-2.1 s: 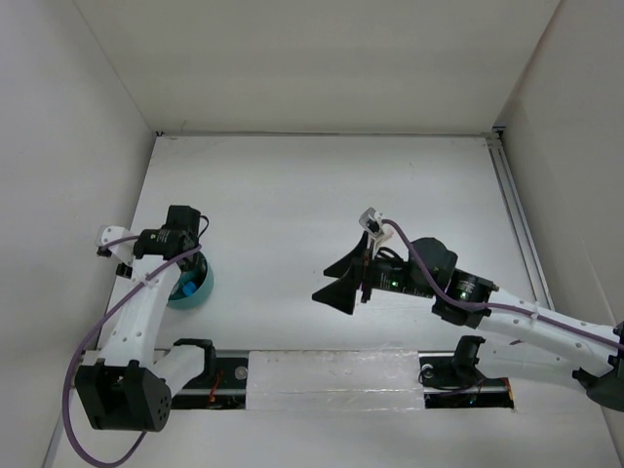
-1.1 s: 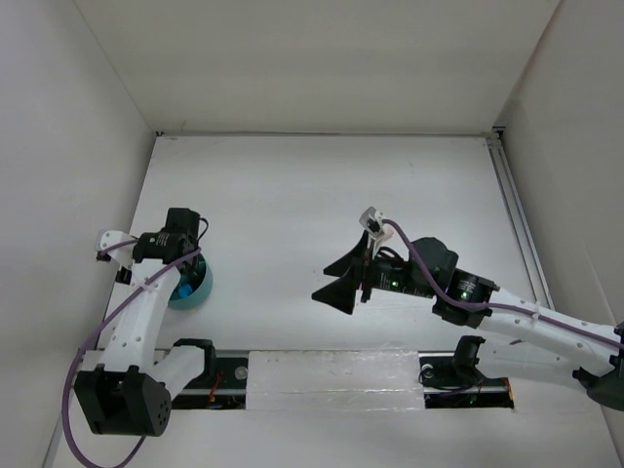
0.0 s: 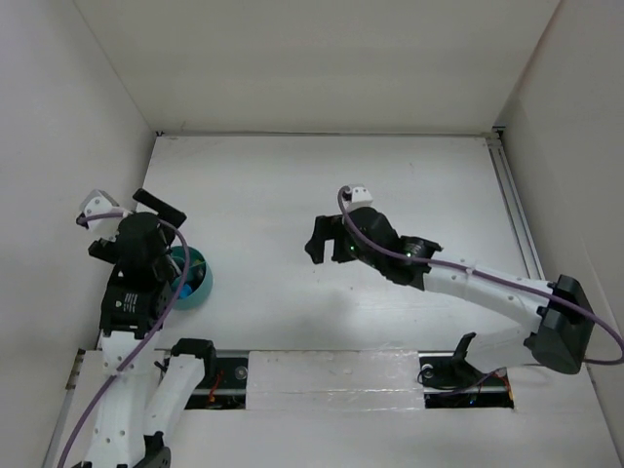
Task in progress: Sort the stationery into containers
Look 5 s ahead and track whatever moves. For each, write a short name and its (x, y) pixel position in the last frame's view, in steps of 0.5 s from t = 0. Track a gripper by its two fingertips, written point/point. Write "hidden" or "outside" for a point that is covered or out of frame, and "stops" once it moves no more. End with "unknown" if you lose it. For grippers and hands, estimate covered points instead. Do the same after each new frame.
small pink stapler: hidden (381, 234) (381, 234) (381, 234) (381, 234) (366, 226) (323, 209) (280, 202) hidden hidden (272, 210)
robot's left gripper: (134, 236)/(164, 204) (182, 228)/(218, 211) (183, 223)/(219, 210) (185, 223)/(221, 210) (184, 223)/(220, 210) (194, 222)/(230, 212) (253, 222)/(279, 225) (261, 219)/(285, 224) (259, 219)/(282, 222) (260, 220)/(281, 223) (254, 216)/(281, 223)
robot's right gripper: (307, 245)/(338, 240) (359, 207)/(387, 224) (392, 203)/(412, 227) (380, 222)/(399, 243) (387, 231)/(392, 237) (380, 229)/(387, 236) (324, 191)/(334, 195) (270, 190)/(281, 192) (266, 204)/(277, 204) stops

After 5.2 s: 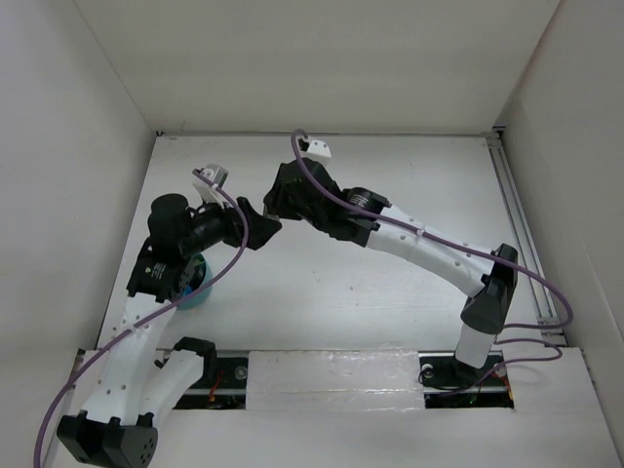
robot's left gripper: (253, 215)/(280, 223) (254, 216)/(280, 224) (259, 217)/(277, 223) (264, 219)/(270, 221) (262, 218)/(268, 219) (257, 222)/(266, 223) (253, 225)/(263, 226) (244, 226)/(262, 228) (242, 229)/(260, 232) (248, 232)/(255, 233) (242, 235)/(249, 235)
robot's right gripper: (267, 197)/(279, 199) (269, 201)/(279, 203) (262, 201)/(272, 203) (254, 205)/(264, 207) (253, 206)/(263, 207) (253, 209)/(264, 210) (250, 211)/(261, 211) (248, 212)/(259, 212) (242, 217)/(253, 217) (236, 221)/(247, 220) (232, 226)/(255, 225)

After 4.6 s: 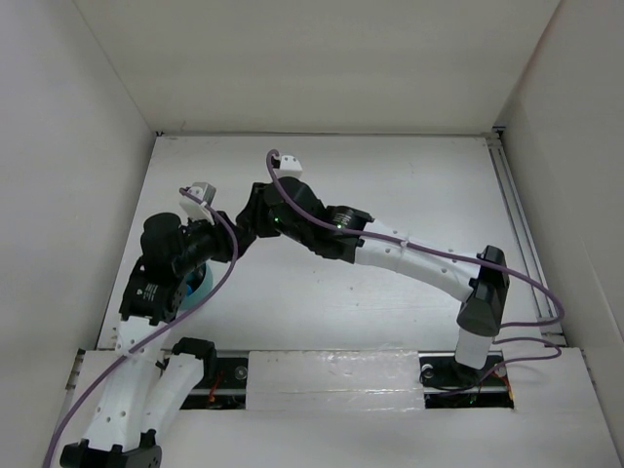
small pink stapler: hidden (231, 202) hidden hidden hidden hidden hidden hidden hidden (178, 258) (179, 261)
robot's left gripper: (248, 232)/(255, 233) (236, 229)/(244, 229) (191, 187)/(201, 185) (168, 190)/(174, 182) (174, 192)/(176, 183) (186, 198)/(187, 189) (158, 216)/(157, 208) (159, 227)/(156, 219) (161, 239)/(158, 231) (163, 247)/(160, 239) (165, 255)/(162, 247)
robot's right gripper: (236, 222)/(246, 221) (238, 229)/(261, 226) (278, 254)/(300, 249) (294, 260)/(315, 255) (299, 263)/(319, 259) (307, 244)/(330, 244) stops

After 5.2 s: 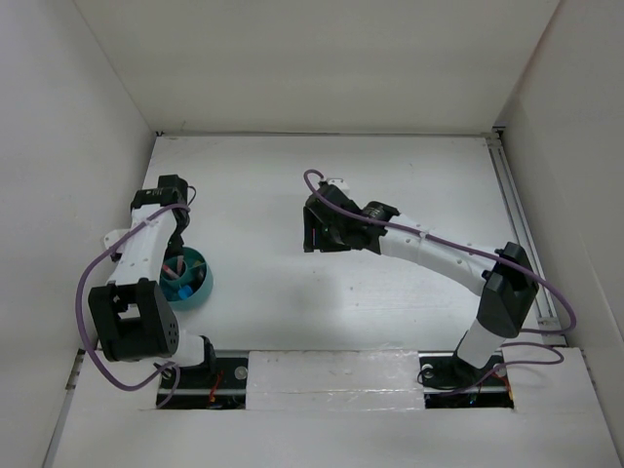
small pink stapler: (179, 262) (180, 263) (181, 267) (182, 268) (182, 269) (183, 271) (183, 273) stops
robot's left gripper: (166, 256)/(163, 248) (170, 256)/(167, 248) (173, 259)/(170, 251) (174, 259)/(171, 251) (174, 259)/(171, 251) (175, 262)/(171, 254) (175, 264)/(170, 252) (174, 263)/(168, 249) (172, 252)/(159, 224) (156, 208)/(154, 172) (131, 169)/(152, 130)
robot's right gripper: (306, 246)/(327, 245) (308, 250)/(330, 249) (309, 250)/(331, 249) (309, 250)/(331, 248) (309, 249)/(330, 247) (309, 248)/(331, 247) (310, 248)/(332, 246) (310, 247)/(332, 245) (309, 246)/(331, 244) (307, 244)/(331, 242) (342, 198)/(379, 201)

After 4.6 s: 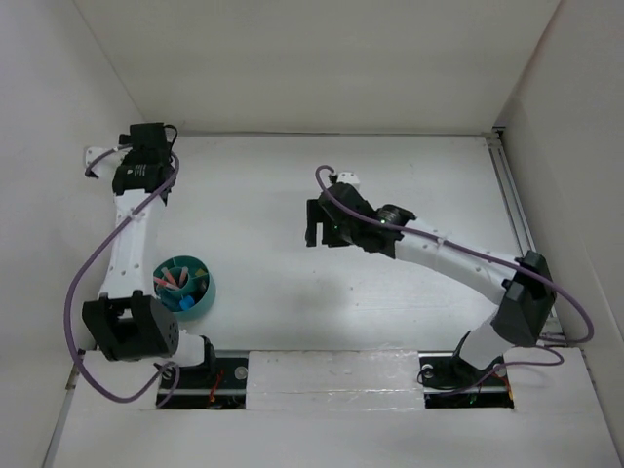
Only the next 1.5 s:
robot's left gripper: (152, 192)/(157, 155) (122, 178)/(149, 142) (102, 265)/(132, 234) (77, 289)/(102, 250)
robot's right gripper: (307, 236)/(338, 234) (365, 192)/(402, 197) (430, 200)/(465, 207) (462, 207)/(493, 215)

